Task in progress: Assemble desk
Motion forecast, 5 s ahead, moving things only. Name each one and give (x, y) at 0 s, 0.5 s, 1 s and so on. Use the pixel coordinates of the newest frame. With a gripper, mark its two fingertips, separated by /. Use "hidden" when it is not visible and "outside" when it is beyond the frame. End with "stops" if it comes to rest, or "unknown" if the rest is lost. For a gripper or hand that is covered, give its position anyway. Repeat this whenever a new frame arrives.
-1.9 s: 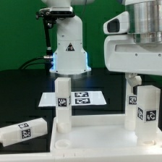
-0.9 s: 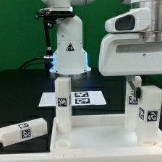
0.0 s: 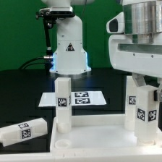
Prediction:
gripper: (147, 96)/(158, 99) (149, 97)/(155, 101) (137, 97)/outside (130, 98)/outside (138, 97)/(161, 97) (137, 96)/(149, 99) (139, 96)/(145, 100) (142, 95)/(144, 100) (140, 97)/outside (129, 99)/outside (140, 100)/(155, 101)

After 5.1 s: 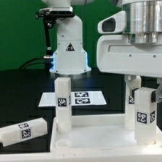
white tagged desk leg: (146, 116) (146, 117) (147, 117) (147, 117) (147, 117) (147, 117) (147, 117) (145, 117) (142, 117) (138, 117) (137, 117)
white square desk top: (105, 137) (105, 137) (105, 137) (105, 137) (105, 137) (105, 137) (105, 137) (104, 136) (101, 135) (98, 134) (98, 134)
white tagged desk leg: (63, 104) (63, 104) (63, 104) (63, 104) (63, 104) (63, 104) (63, 104) (62, 103) (62, 102) (62, 101) (62, 100)
white tagged desk leg: (133, 102) (133, 102) (132, 102) (132, 102) (132, 102) (132, 102) (133, 102) (132, 102) (131, 102) (130, 101) (129, 101)
gripper: (140, 99)/(155, 101) (142, 96)/(149, 100) (149, 97)/(147, 102) (147, 94)/(161, 103) (141, 95)/outside (135, 99)/outside (140, 99)/(154, 101) (143, 97)/(149, 101) (149, 98)/(148, 103) (149, 91)/(148, 98) (142, 76)/(141, 82)

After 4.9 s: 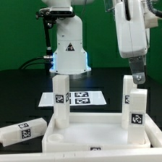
white tagged desk leg: (23, 132) (23, 132) (23, 132) (23, 132) (23, 132) (23, 132) (23, 132) (23, 132) (23, 132) (23, 132) (22, 129)
gripper: (142, 76)/(141, 82) (129, 76)/(130, 81) (97, 73)/(103, 75) (51, 87)/(66, 88) (24, 93)/(45, 95) (38, 79)/(56, 78) (36, 80)/(55, 80) (1, 100)/(12, 106) (1, 104)/(11, 111) (13, 119)/(21, 129) (15, 129)/(24, 140)

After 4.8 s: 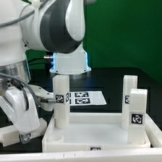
white tagged desk leg: (23, 132) (21, 123) (19, 115) (19, 115) (20, 120) (22, 124) (23, 121) (21, 117) (16, 114) (5, 108) (6, 109)
gripper: (14, 128)/(24, 140) (16, 131)/(22, 138) (17, 122)/(21, 126) (14, 106)/(9, 112) (19, 117)/(10, 123) (27, 120)/(15, 125) (26, 119)/(15, 124) (24, 113)/(14, 117) (17, 110)/(7, 114) (10, 105)/outside (14, 104)/outside

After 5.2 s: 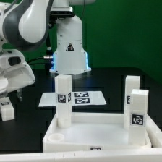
gripper: (15, 102)/outside (15, 90)/outside (11, 88)/(1, 100) (7, 89)/(8, 98) (6, 90)/(22, 94) (1, 93)/(25, 92) (2, 96)/(27, 90) outside/(21, 98) (0, 95)/(26, 93) outside/(21, 96) outside/(16, 101)

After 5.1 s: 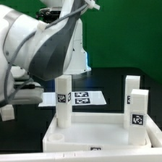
white tagged desk leg: (6, 109) (8, 108) (10, 107) (10, 97) (9, 81) (10, 73) (22, 76) (31, 77) (30, 78) (28, 80) (39, 88)
gripper: outside/(18, 104) outside/(22, 107) (4, 107)/(15, 107) outside/(11, 84) outside/(11, 78) outside/(7, 68) (21, 62)/(36, 62) (22, 64)/(38, 65) (38, 64)/(53, 65) (25, 66)/(40, 66) (34, 76)/(49, 77)

